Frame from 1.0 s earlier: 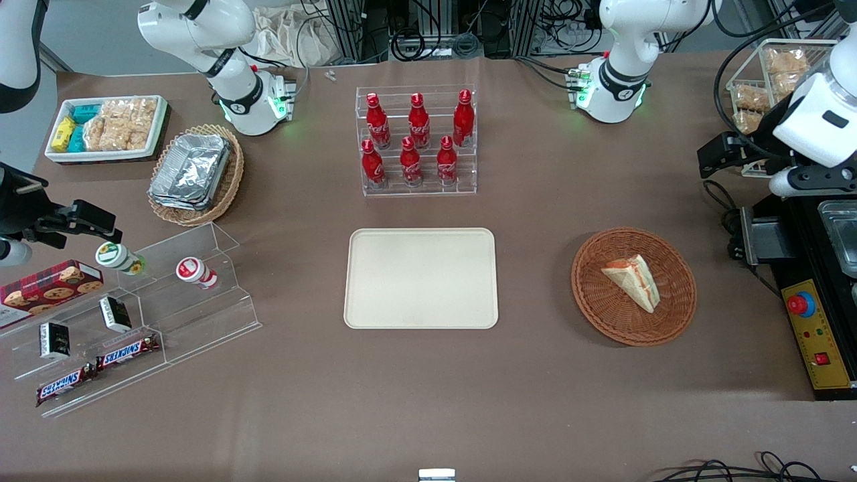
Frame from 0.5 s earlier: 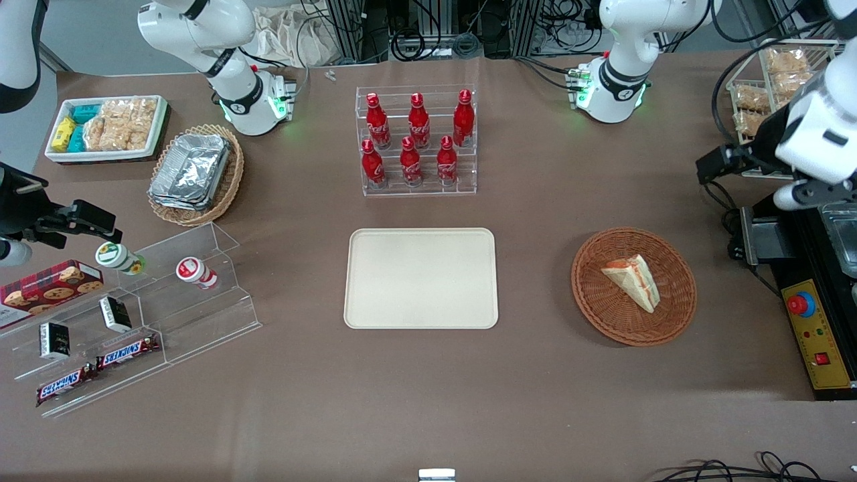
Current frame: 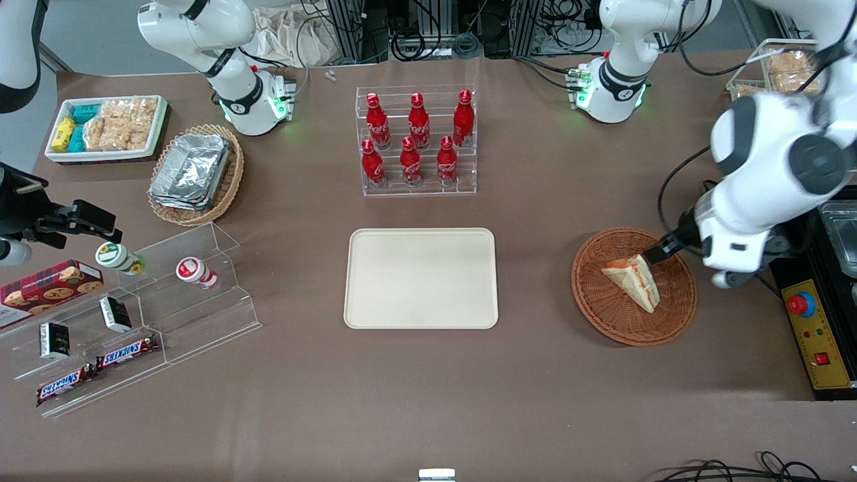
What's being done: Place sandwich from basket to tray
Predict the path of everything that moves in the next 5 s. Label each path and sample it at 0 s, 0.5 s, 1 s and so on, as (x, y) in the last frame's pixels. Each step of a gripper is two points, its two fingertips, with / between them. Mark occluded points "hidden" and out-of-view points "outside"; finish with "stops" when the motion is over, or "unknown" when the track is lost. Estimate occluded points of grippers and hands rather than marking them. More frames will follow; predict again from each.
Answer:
triangular sandwich: (633, 281) (633, 281) (633, 282) (620, 279) (590, 274) (560, 268) (517, 274) (482, 286) stops
gripper: (651, 262)/(683, 237) (635, 281)/(658, 256) (640, 282)/(662, 255) (627, 290)/(648, 264) (632, 284)/(641, 274) (608, 242)/(617, 239) (495, 260)/(503, 260) (482, 275)/(488, 275) (461, 284)/(490, 280) (497, 277)/(541, 266) (621, 211)/(675, 204)

